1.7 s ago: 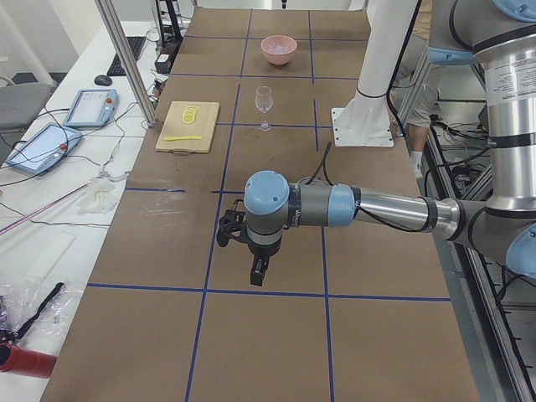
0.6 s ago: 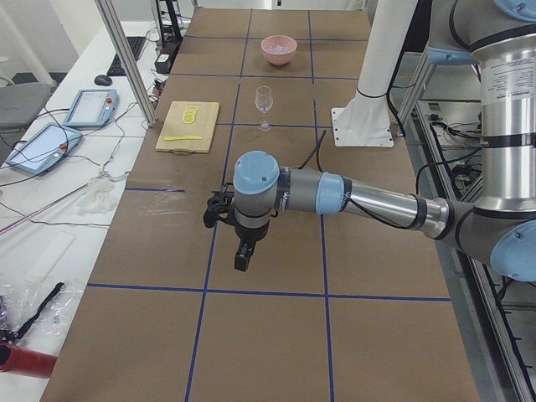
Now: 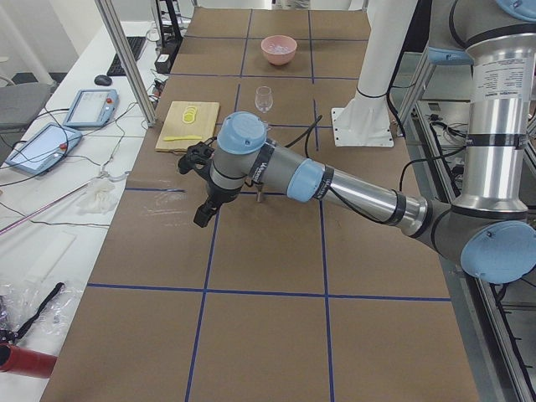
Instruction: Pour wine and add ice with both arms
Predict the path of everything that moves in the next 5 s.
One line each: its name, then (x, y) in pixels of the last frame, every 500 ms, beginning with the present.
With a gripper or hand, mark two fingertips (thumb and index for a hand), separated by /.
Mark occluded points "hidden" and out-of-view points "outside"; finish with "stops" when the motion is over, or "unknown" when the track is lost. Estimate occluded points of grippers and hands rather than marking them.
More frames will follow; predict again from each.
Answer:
robot's left gripper: (205, 225)/(225, 202) (193, 208)/(213, 187) (214, 190)/(228, 170) (238, 182)/(247, 162) (251, 186)/(257, 167) (256, 191)/(260, 173) (255, 194)/(259, 178) (255, 195)/(258, 180) (254, 194)/(256, 184) stops

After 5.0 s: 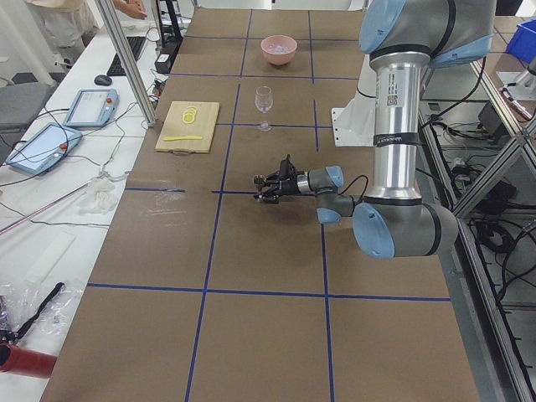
steel jigger: (260, 189) (260, 189) (259, 188) (258, 185) (259, 162) (260, 138) (260, 113) (260, 106) (260, 103) (260, 100) (259, 99)
hand on the left: (141, 13)/(146, 19) outside outside (82, 10)/(86, 15) (90, 30)/(94, 34) (98, 51)/(103, 56) (106, 73)/(112, 77) (106, 76)/(113, 80) stops
hand on the right: (144, 12)/(152, 18) outside outside (79, 8)/(84, 12) outside outside outside outside outside (130, 42)/(140, 41) (121, 42)/(130, 41)
robot's left gripper: (254, 196)/(256, 187) (254, 196)/(256, 187) (255, 194)/(256, 189) (254, 190)/(255, 186) (254, 175)/(256, 171) (258, 138)/(261, 136) (256, 112)/(258, 111) (256, 106)/(258, 105) (256, 104)/(258, 105) stops

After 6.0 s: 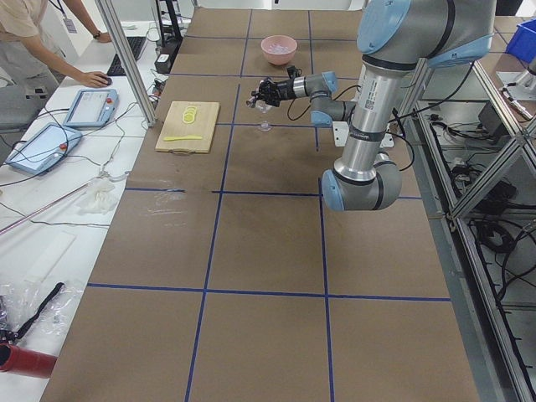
steel jigger: (256, 96) (255, 91) (255, 89) (255, 91) (256, 93) (256, 110) (255, 132) (255, 156) (257, 173) (260, 180) (263, 186)
robot's left gripper: (252, 95)/(254, 99) (252, 90)/(254, 94) (252, 83)/(253, 88) (249, 79)/(251, 83) (250, 89)/(253, 91) (250, 115)/(253, 115) (249, 135)/(252, 133) (250, 163)/(252, 160) (252, 185)/(253, 181) (256, 190)/(257, 186) (259, 190)/(260, 186)

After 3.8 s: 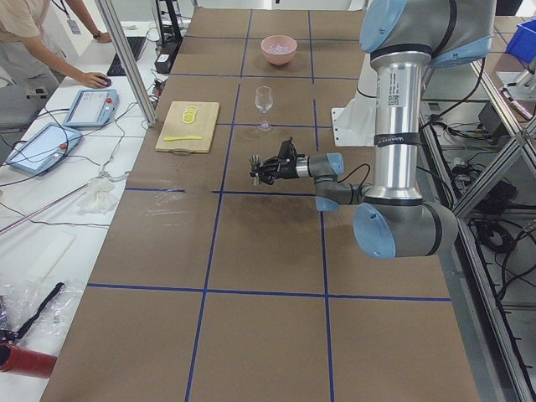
steel jigger: (255, 170) (259, 177) (262, 184) (263, 186) (264, 187) hidden hidden hidden hidden hidden (264, 188)
robot's left gripper: (251, 178)/(252, 174) (254, 189)/(255, 186) (258, 190)/(259, 186) (259, 192)/(261, 184) (257, 191)/(261, 174) (255, 179)/(260, 161) (237, 177)/(246, 162) (206, 186)/(220, 175) (167, 212)/(188, 201) (198, 296)/(210, 270) (262, 305)/(264, 274)

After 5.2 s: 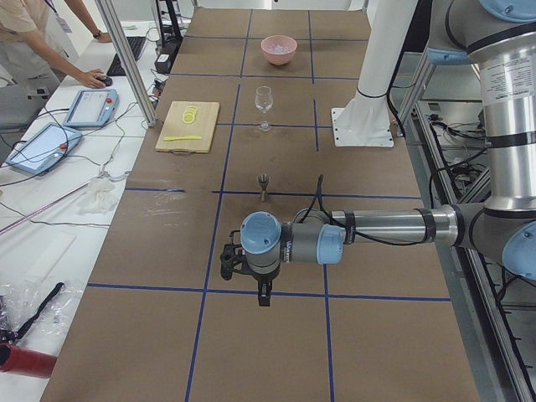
clear ice cube: (279, 49) (279, 49) (279, 49) (279, 49) (279, 48) (278, 46) (277, 45) (276, 52) (274, 61) (271, 70) (268, 81)
hand on the left: (102, 73)/(106, 80) (52, 76)/(55, 82) (23, 75)/(25, 81) (38, 68)/(41, 74) (49, 61)/(53, 68) (54, 57)/(58, 63) (59, 53)/(63, 59) (62, 51)/(66, 57) (66, 49)/(70, 55) (69, 49)/(72, 55) (71, 51)/(73, 58)
hand on the right: (100, 41)/(111, 40) (82, 38)/(90, 42) (70, 35)/(76, 43) (73, 35)/(78, 42) (76, 34)/(80, 41) (78, 33)/(83, 40) (81, 33)/(86, 39) stops
robot's left gripper: (266, 298)/(268, 268) (259, 291)/(263, 261) (253, 287)/(259, 258) (250, 285)/(256, 256) (250, 285)/(256, 255) (250, 285)/(256, 256) (251, 286)/(256, 256) (249, 282)/(255, 252) stops
robot's right gripper: (273, 2)/outside (274, 14)/(271, 9) (276, 38)/(275, 31) (277, 47)/(276, 41) (279, 51)/(278, 45) (279, 50)/(278, 48) (277, 45)/(277, 43) (273, 46)/(272, 44) (273, 57)/(272, 54) (275, 72)/(275, 69) (272, 86)/(272, 83)

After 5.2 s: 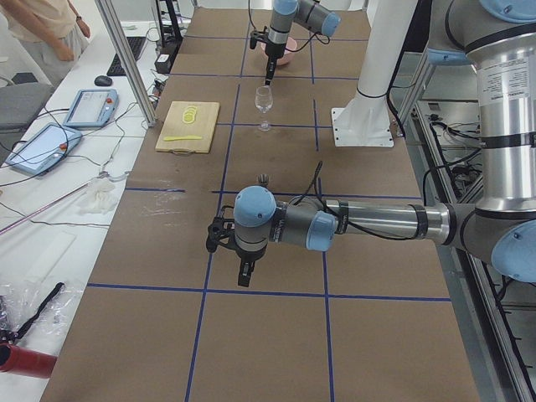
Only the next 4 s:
clear ice cube: (267, 85) (266, 95) (264, 105) stops
hand on the left: (71, 52)/(74, 59) (71, 52)/(74, 59) (71, 52)/(74, 59) (66, 58)/(69, 65) (59, 67)/(62, 74) (57, 72)/(60, 80) (59, 75)/(62, 83) (60, 77)/(65, 86) (61, 79)/(66, 87)
hand on the right: (83, 32)/(88, 38) (83, 32)/(87, 38) (82, 32)/(86, 38) (78, 36)/(82, 42) (72, 41)/(76, 47) (71, 44)/(77, 48) (74, 44)/(84, 46) (78, 44)/(91, 43) (80, 44)/(95, 42)
robot's right gripper: (272, 87)/(272, 84) (273, 89)/(273, 80) (271, 84)/(271, 73) (261, 57)/(258, 46) (261, 30)/(257, 20) (272, 13)/(272, 3) (278, 9)/(276, 1) stops

